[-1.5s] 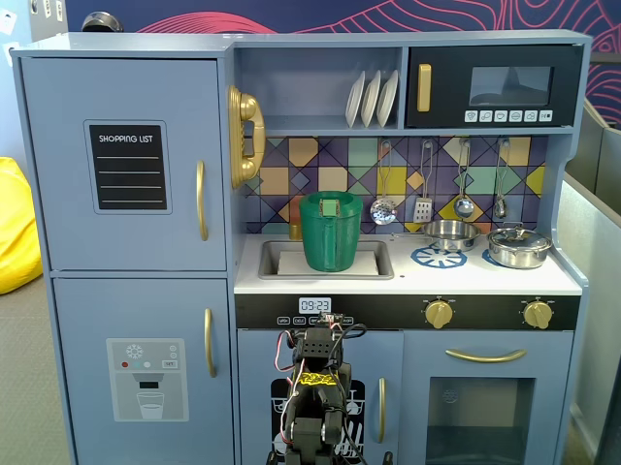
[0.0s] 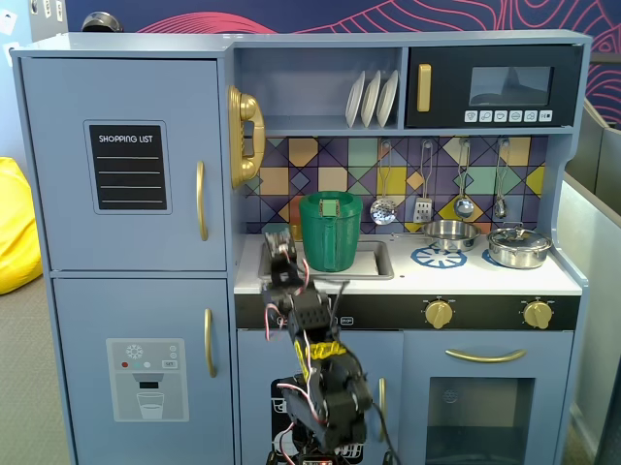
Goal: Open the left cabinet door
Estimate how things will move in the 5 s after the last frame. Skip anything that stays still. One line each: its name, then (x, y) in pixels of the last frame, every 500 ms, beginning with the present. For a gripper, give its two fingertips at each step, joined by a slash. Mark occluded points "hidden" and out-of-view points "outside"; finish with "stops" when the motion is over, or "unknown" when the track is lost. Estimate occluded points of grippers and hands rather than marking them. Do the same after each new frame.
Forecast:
blue cabinet door with shopping list: (129, 167) (129, 167) (129, 167) (128, 167) (123, 171) (121, 172) (119, 173) (106, 178) (97, 181) stops
gripper: (276, 285)/(276, 285) (242, 221)/(236, 222) (222, 210)/(203, 214) (191, 206)/(172, 214) (174, 219)/(159, 231) (216, 214)/(203, 223) (242, 217)/(229, 224) (186, 229)/(177, 238) (193, 229)/(185, 236) (320, 355)/(312, 354) (328, 415)/(327, 415)

